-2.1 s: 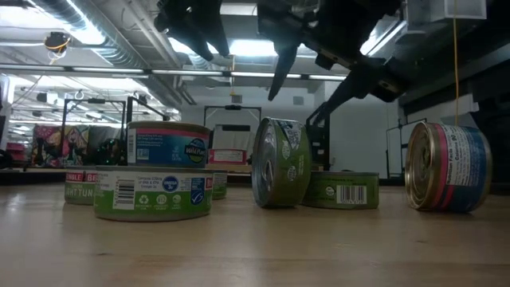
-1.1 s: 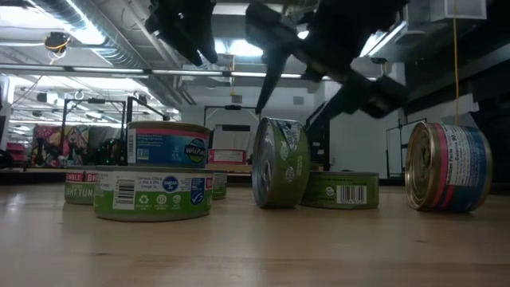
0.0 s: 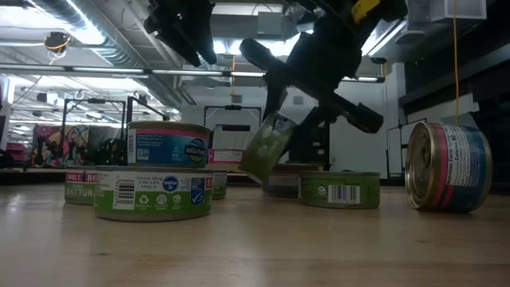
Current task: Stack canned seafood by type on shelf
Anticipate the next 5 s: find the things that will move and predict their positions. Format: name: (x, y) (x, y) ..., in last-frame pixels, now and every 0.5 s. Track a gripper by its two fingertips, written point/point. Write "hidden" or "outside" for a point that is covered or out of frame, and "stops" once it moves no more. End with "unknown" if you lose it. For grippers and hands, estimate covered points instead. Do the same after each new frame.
green tuna can: (268, 148) (265, 110) (268, 107) (264, 122) (260, 137) (257, 147) (256, 147) (253, 147) (253, 148) (254, 154) (254, 157)
pink can: (227, 157) (227, 157) (227, 157) (225, 157) (222, 157) (220, 157) stops
robot's right gripper: (280, 152)/(262, 140) (277, 115)/(263, 103) (279, 114)/(271, 105) (268, 126)/(263, 119) (268, 149)/(263, 141) (267, 153)/(263, 144) (263, 153)/(259, 145) (263, 155)/(257, 142) (271, 153)/(265, 138) (277, 151)/(270, 135) (280, 145)/(273, 130)

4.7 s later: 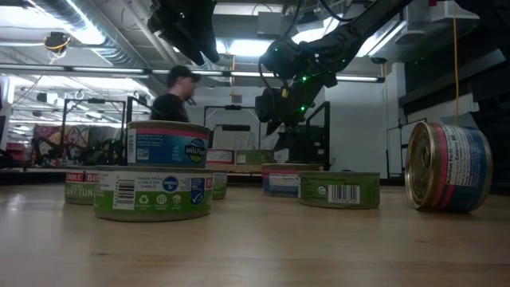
robot's left gripper: (203, 65)/(216, 62) (203, 65)/(216, 62) (192, 72)/(204, 55) (167, 93)/(177, 71) (150, 119)/(159, 98) (149, 127)/(162, 108) (156, 129)/(173, 114) (154, 129)/(166, 119) (149, 137)/(160, 129) (150, 141)/(161, 133) (152, 139)/(158, 135)
robot's right gripper: (277, 151)/(270, 135) (277, 135)/(272, 119) (281, 91)/(278, 76) (319, 60)/(316, 53) (333, 61)/(318, 65) (326, 51)/(303, 55) (316, 104)/(292, 103) (295, 110)/(272, 108) stops

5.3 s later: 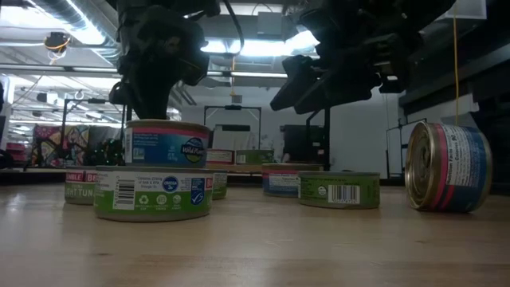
blue and pink salmon can: (167, 144) (180, 145) (206, 148) (217, 149) (218, 148) (217, 149) (216, 150) (210, 150) (198, 149) stops
green can with barcode: (339, 190) (339, 190) (339, 190) (339, 190) (339, 190) (337, 190) (331, 189) (328, 189) (329, 189) stops
robot's left gripper: (155, 137)/(156, 137) (169, 134)/(169, 134) (188, 132)/(188, 132) (203, 128)/(203, 128) (202, 127)/(202, 127) (202, 128)/(202, 128) (202, 130)/(202, 130) (189, 133)/(189, 133) (181, 137)/(181, 137) stops
robot's right gripper: (295, 110)/(271, 108) (294, 110)/(271, 108) (286, 108)/(270, 102) (293, 110)/(270, 100) (274, 118)/(253, 89) (253, 157)/(238, 122) (249, 153)/(234, 117) (244, 143)/(233, 107) (246, 152)/(229, 114) (250, 144)/(233, 108) (250, 100)/(231, 68)

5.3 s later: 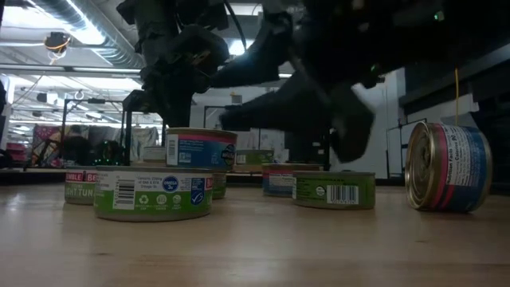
blue and pink salmon can: (201, 149) (201, 149) (203, 149) (200, 143) (203, 141) (210, 118) (217, 90) (225, 61) (251, 95) (261, 119) (260, 123)
robot's left gripper: (183, 137)/(183, 137) (183, 137)/(183, 137) (185, 134)/(185, 134) (175, 146)/(175, 146) (183, 145)/(183, 145) (178, 137)/(179, 136) (179, 94)/(179, 94) (187, 84)/(187, 84) (190, 85)/(190, 85) (227, 76)/(227, 76) (239, 99)/(242, 105)
robot's right gripper: (221, 123)/(211, 88) (212, 171)/(204, 129) (221, 176)/(210, 135) (222, 179)/(209, 139) (221, 178)/(210, 141) (217, 167)/(210, 136) (216, 129)/(213, 101) (229, 75)/(231, 55) (251, 104)/(252, 89) (263, 127)/(262, 113) (264, 131)/(262, 117)

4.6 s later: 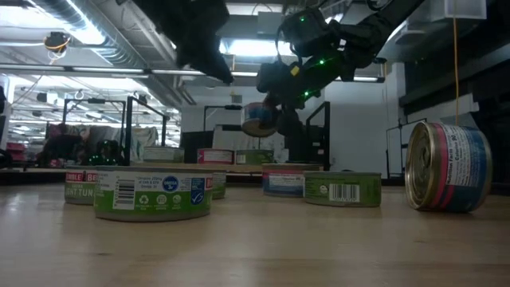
blue and pink salmon can: (260, 120) (260, 124) (258, 125) (256, 126) (254, 126) (252, 124) (252, 124) (252, 124) (251, 122) (249, 119) (264, 111)
robot's left gripper: (231, 82)/(232, 82) (241, 101)/(244, 110) (245, 113)/(243, 131) (248, 105)/(248, 123) (247, 106)/(247, 124) (242, 111)/(242, 128) (243, 114)/(242, 127) (244, 114)/(243, 126) (241, 112)/(241, 125) (238, 112)/(238, 124) (252, 104)/(255, 114)
robot's right gripper: (262, 127)/(261, 113) (263, 131)/(262, 117) (262, 131)/(261, 118) (261, 132)/(259, 118) (256, 131)/(255, 118) (253, 130)/(252, 117) (254, 131)/(252, 118) (255, 133)/(254, 115) (260, 133)/(259, 110) (265, 124)/(263, 99) (299, 87)/(295, 69)

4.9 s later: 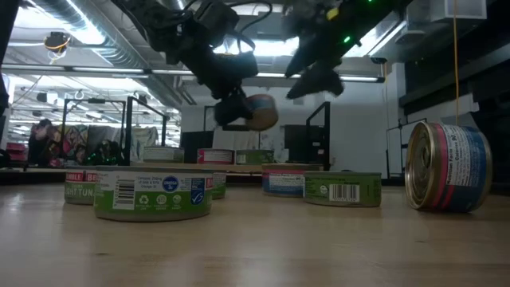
blue and pink salmon can: (260, 112) (276, 109) (286, 129) (288, 142) (290, 144) (292, 145) (298, 141) (295, 145) (289, 147) (290, 151) (292, 155)
robot's left gripper: (249, 106)/(251, 117) (264, 102)/(267, 113) (281, 122)/(284, 134) (276, 135)/(278, 146) (280, 141)/(282, 152) (280, 141)/(281, 152) (287, 132)/(288, 144) (283, 140)/(284, 151) (276, 142)/(276, 154) (276, 141)/(277, 158) (276, 141)/(278, 158)
robot's right gripper: (289, 98)/(286, 77) (310, 63)/(303, 48) (312, 60)/(303, 46) stops

